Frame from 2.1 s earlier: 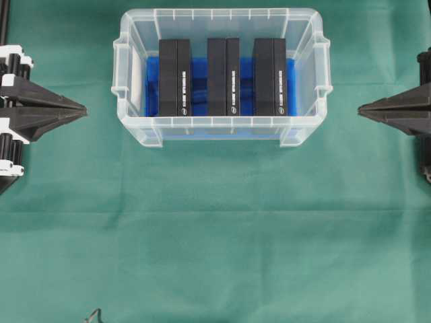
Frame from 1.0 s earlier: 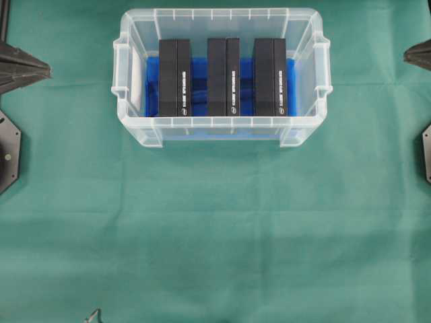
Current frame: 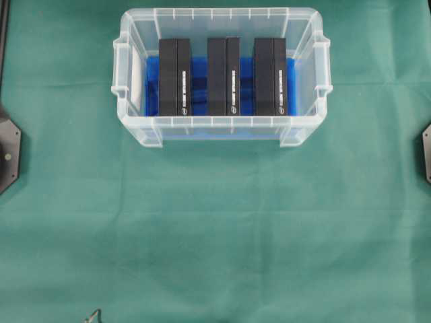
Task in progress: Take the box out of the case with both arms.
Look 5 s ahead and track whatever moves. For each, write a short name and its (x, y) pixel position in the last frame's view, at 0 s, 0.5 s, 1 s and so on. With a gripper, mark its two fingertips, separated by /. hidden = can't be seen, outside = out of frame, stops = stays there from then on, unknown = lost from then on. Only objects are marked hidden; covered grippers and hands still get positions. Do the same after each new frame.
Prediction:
robot's left gripper: (6, 113)/(6, 118) outside outside outside/(0, 117) (1, 58)/(5, 58) (5, 51)/(9, 52) outside/(36, 57) outside/(36, 55) outside/(36, 55) (10, 48)/(69, 50) (80, 34)/(140, 40)
robot's right gripper: outside outside outside outside outside outside (415, 32)/outside (415, 32)/outside (415, 32)/outside (373, 27)/(430, 27) (291, 24)/(347, 21)

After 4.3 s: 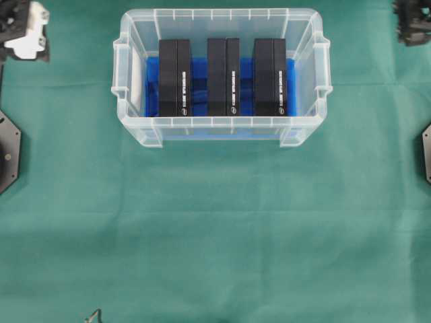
robot's left gripper: outside/(52, 54) (55, 36)/(115, 40) (111, 31)/(170, 36) (136, 32)/(193, 38) (142, 33)/(200, 39) stops
robot's right gripper: (400, 33)/outside (320, 24)/(376, 22) (264, 26)/(320, 22) (253, 29)/(308, 25) (252, 29)/(308, 25) (248, 30)/(303, 26) (248, 30)/(303, 26) (249, 31)/(304, 27) (248, 35)/(303, 31) (249, 36)/(305, 32) (248, 39)/(303, 35)

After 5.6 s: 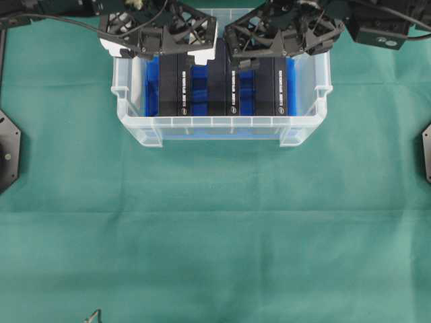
black camera box: (175, 79) (175, 79) (176, 80) (176, 80) (173, 81) (173, 81) (164, 81) (165, 73) (161, 61) (156, 51) (155, 47)
black camera box: (270, 79) (270, 79) (267, 80) (266, 80) (268, 80) (269, 80) (272, 78) (276, 63) (281, 41) (287, 26) (290, 24)
robot's left gripper: (146, 54)/(198, 59) (147, 67)/(195, 72) (149, 76)/(196, 81) (149, 77)/(195, 82) (150, 79)/(183, 84) (150, 79)/(183, 83) (144, 75)/(178, 80) (148, 56)/(186, 60) (140, 32)/(183, 37) (130, 14)/(177, 18) (128, 11)/(175, 14)
robot's right gripper: (244, 60)/(295, 54) (246, 74)/(294, 68) (246, 80)/(292, 73) (246, 82)/(292, 76) (258, 80)/(291, 77) (258, 80)/(291, 77) (259, 73)/(293, 70) (257, 40)/(295, 37) (263, 14)/(305, 13) outside outside

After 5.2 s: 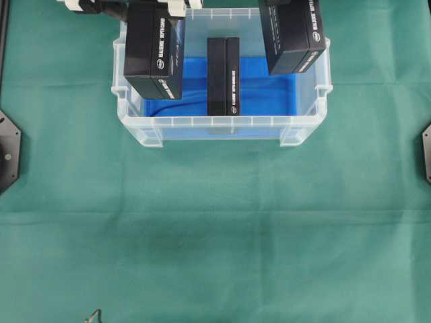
black camera box: (155, 47) (155, 47) (154, 47) (152, 52) (151, 69) (153, 130) (146, 172) (139, 202) (139, 207) (142, 208) (144, 208)
black camera box: (290, 24) (291, 24) (291, 24) (292, 34) (292, 58) (299, 113) (306, 158) (311, 190) (310, 190) (305, 193) (299, 195)
robot's left gripper: (128, 11)/(175, 14) (128, 11)/(175, 15) (127, 11)/(174, 14) (127, 10)/(174, 13) (124, 33)/(173, 39) (125, 119)/(176, 123) (113, 179)/(164, 183) (107, 198)/(159, 204) (107, 200)/(159, 206) (108, 200)/(159, 206) (116, 203)/(165, 209)
robot's right gripper: outside outside outside outside (271, 31)/(319, 29) (275, 101)/(324, 95) (285, 160)/(336, 155) (293, 181)/(344, 177) (294, 181)/(344, 177) (293, 181)/(344, 177) (283, 187)/(332, 183)

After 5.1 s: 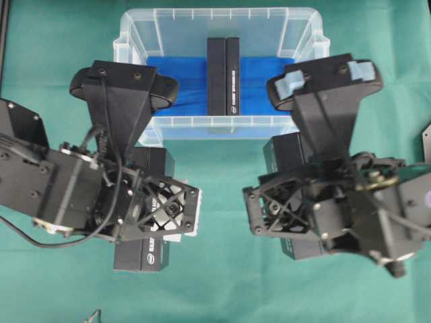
black camera box: (145, 209) (149, 214) (158, 222) (165, 229) (169, 228) stops
black camera box: (298, 195) (285, 207) (279, 215) stops
robot's left gripper: (117, 203)/(165, 210) (126, 213)/(167, 217) (134, 221)/(170, 224) (142, 228)/(177, 231) (136, 227)/(185, 231) (137, 228)/(186, 232) (109, 217)/(167, 220) (99, 199)/(161, 205) (97, 198)/(159, 204) (85, 195)/(148, 201) (16, 194)/(79, 199)
robot's right gripper: (282, 188)/(331, 184) (270, 203)/(312, 200) (263, 211)/(300, 210) (266, 213)/(302, 212) (258, 214)/(306, 211) (258, 213)/(306, 210) (271, 199)/(327, 194) (276, 183)/(338, 178) (277, 183)/(338, 178) (285, 190)/(346, 182) (342, 181)/(406, 173)

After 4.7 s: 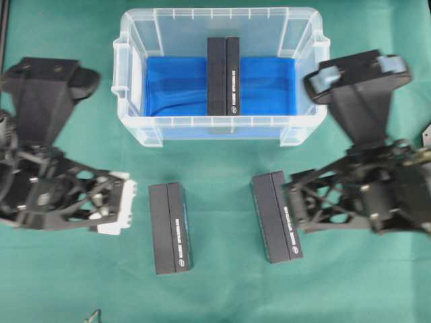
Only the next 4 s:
robot's left gripper: (57, 197)/(120, 203) outside/(51, 195) outside/(38, 192) outside/(39, 192) outside/(39, 159) outside/(44, 109) outside/(44, 95) stops
robot's right gripper: (307, 190)/(371, 182) (373, 171)/outside (394, 166)/outside (393, 167)/outside (400, 130)/outside (405, 63)/outside (396, 48)/outside stops

